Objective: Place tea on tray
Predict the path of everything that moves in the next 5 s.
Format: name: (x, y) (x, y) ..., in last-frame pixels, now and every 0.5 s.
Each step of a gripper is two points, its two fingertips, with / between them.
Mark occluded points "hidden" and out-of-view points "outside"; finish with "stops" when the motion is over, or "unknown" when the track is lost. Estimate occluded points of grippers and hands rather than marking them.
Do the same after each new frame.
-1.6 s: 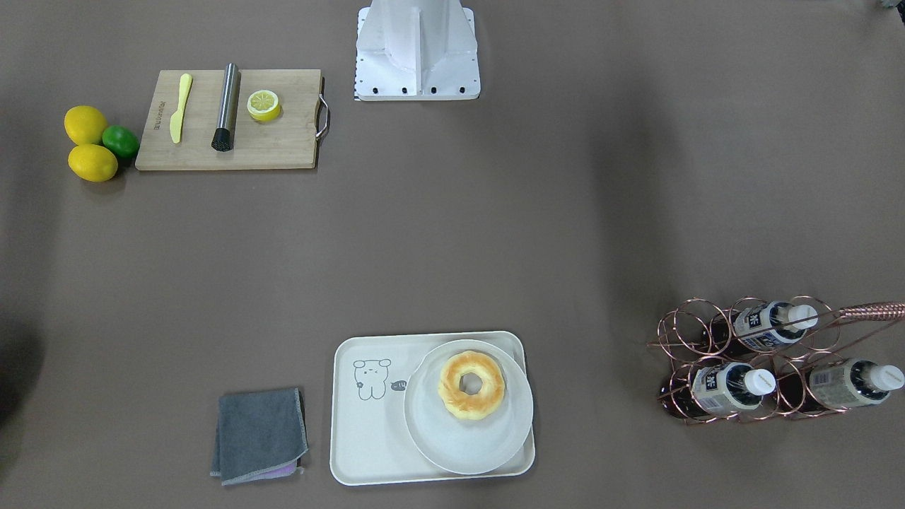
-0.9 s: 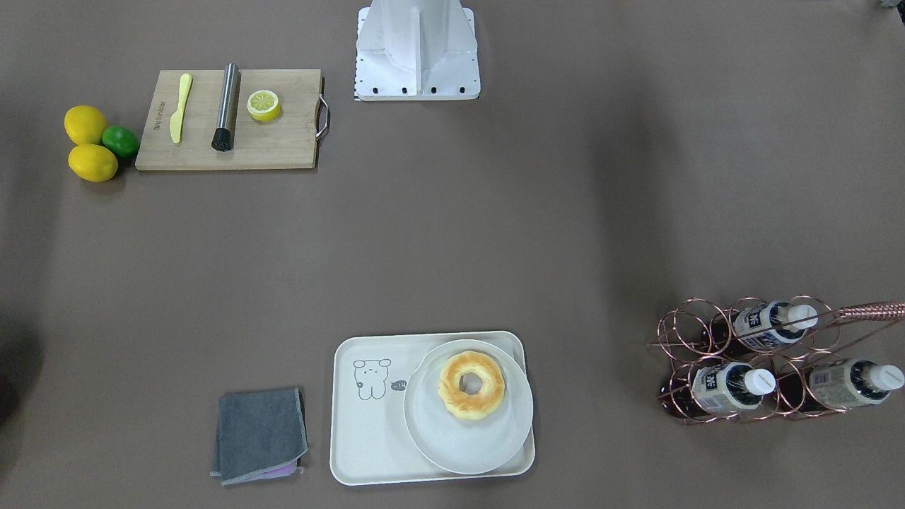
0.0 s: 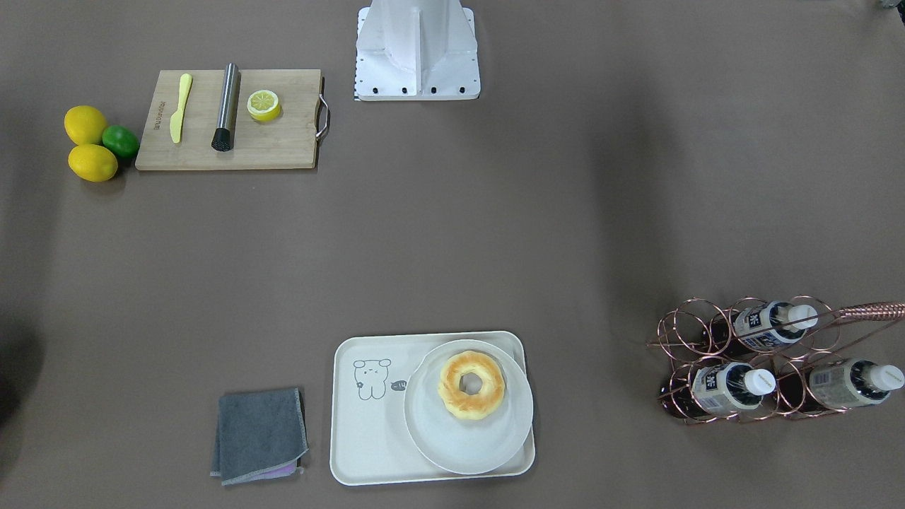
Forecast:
robot's left gripper: outside outside outside outside outside outside outside outside/(849, 187) (825, 226)/(765, 222) (840, 275)/(775, 277) (839, 292)/(774, 296)

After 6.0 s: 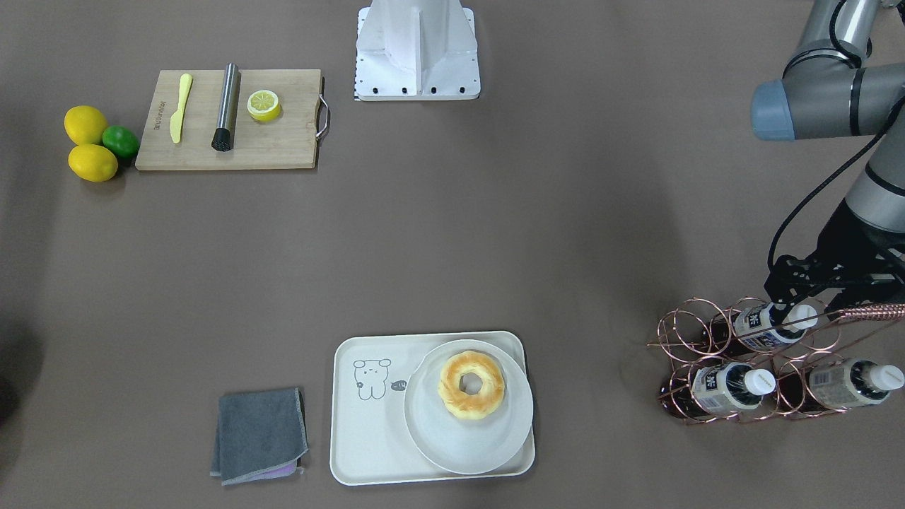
tea bottle with white cap: (758, 327) (758, 327) (758, 327) (759, 326) (772, 316) (784, 306) (741, 267) (696, 228) (648, 189) (559, 183) (470, 177)
robot's left gripper: (828, 320)/(775, 319) (827, 319)/(776, 318) (822, 321)/(779, 320) (816, 322)/(784, 321) (811, 321)/(788, 320) (845, 297)/(820, 296) (878, 252)/(850, 251) (871, 213)/(843, 212) (705, 157)/(681, 157) (551, 130)/(528, 132) (472, 134)/(450, 136)

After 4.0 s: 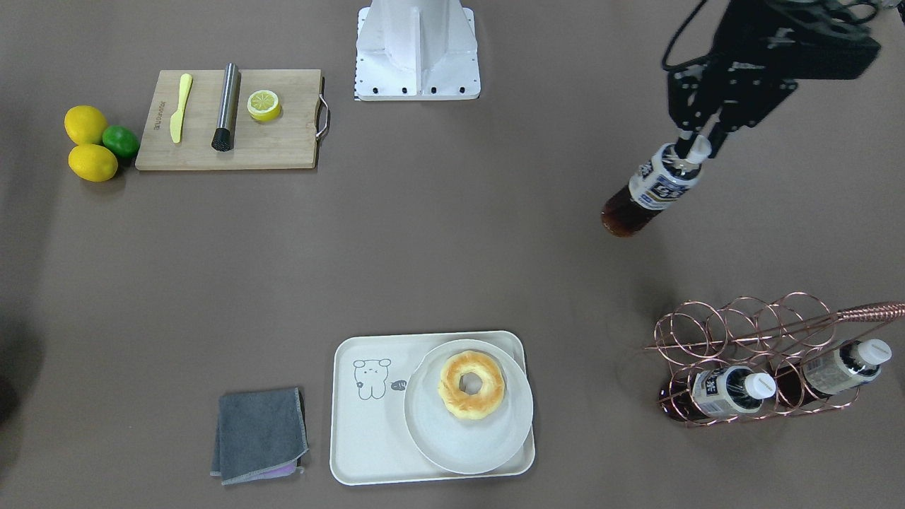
tea bottle with white cap: (652, 189) (562, 184) (473, 178) (435, 181) (429, 190) (424, 197) stops
robot's left gripper: (713, 159)/(688, 159) (556, 130)/(532, 132) (473, 134)/(451, 136) (443, 147)/(422, 149) (437, 158)/(417, 160) (440, 164)/(419, 165) (458, 151)/(405, 152) (512, 171)/(451, 171) (593, 207)/(535, 210) (738, 200)/(679, 206) outside/(883, 176)
robot's right gripper: outside outside outside outside outside outside outside outside outside outside (156, 178)/(93, 186)

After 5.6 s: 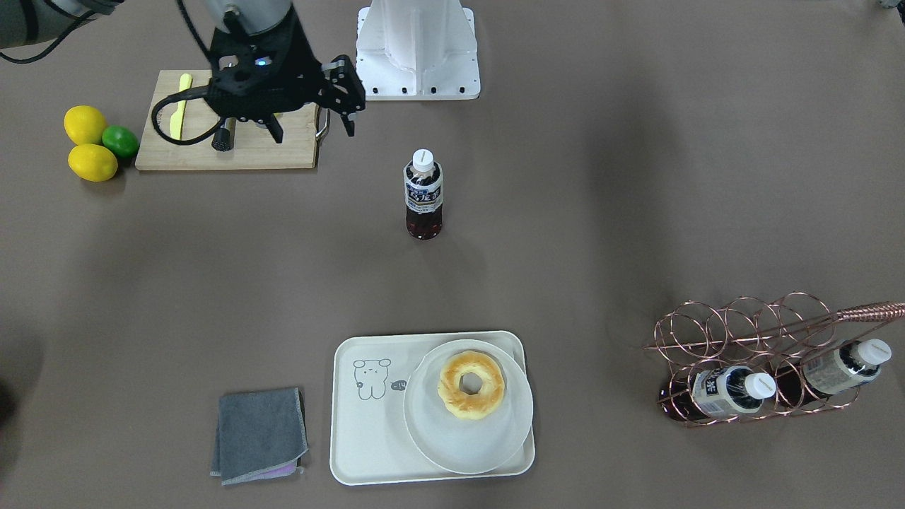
tea bottle with white cap: (424, 197) (424, 197) (424, 197) (424, 197) (424, 197) (424, 197) (424, 197) (421, 202) (398, 247) (382, 293) (371, 342)
robot's right gripper: (351, 134)/(286, 140) (415, 135)/(353, 139) (439, 150)/(380, 154) (442, 157)/(384, 162) (445, 165)/(396, 169) (441, 169)/(402, 172) (432, 172)/(411, 173) (430, 173)/(409, 175) (410, 204)/(386, 205) (375, 308)/(348, 309) (363, 386)/(336, 387)

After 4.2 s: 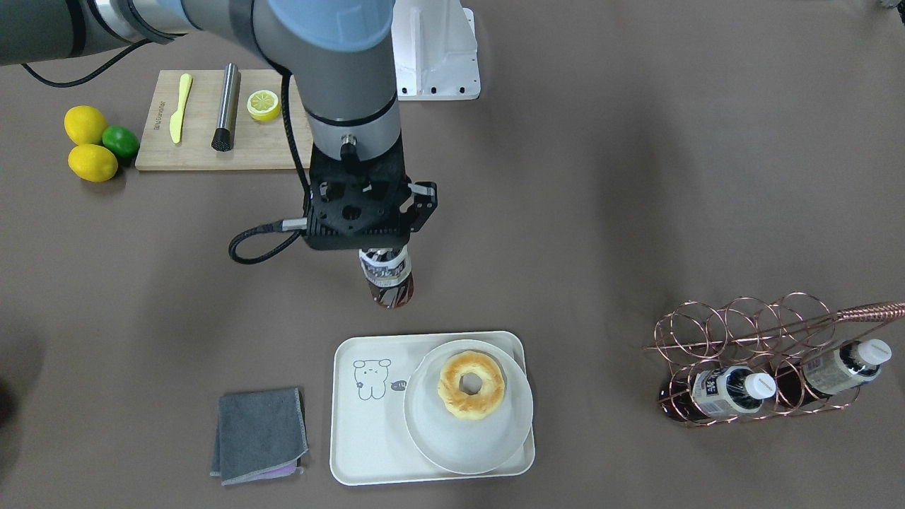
tea bottle with white cap: (387, 269) (377, 317) (366, 365) (356, 409) (355, 402) stops
robot's right gripper: (393, 247)/(367, 248) (367, 355)/(340, 357) (358, 403)/(331, 405) (358, 403)/(332, 405) (359, 399)/(333, 400) (371, 389)/(309, 394) (360, 322)/(281, 325) (284, 225)/(206, 223) (86, 221)/outside outside outside

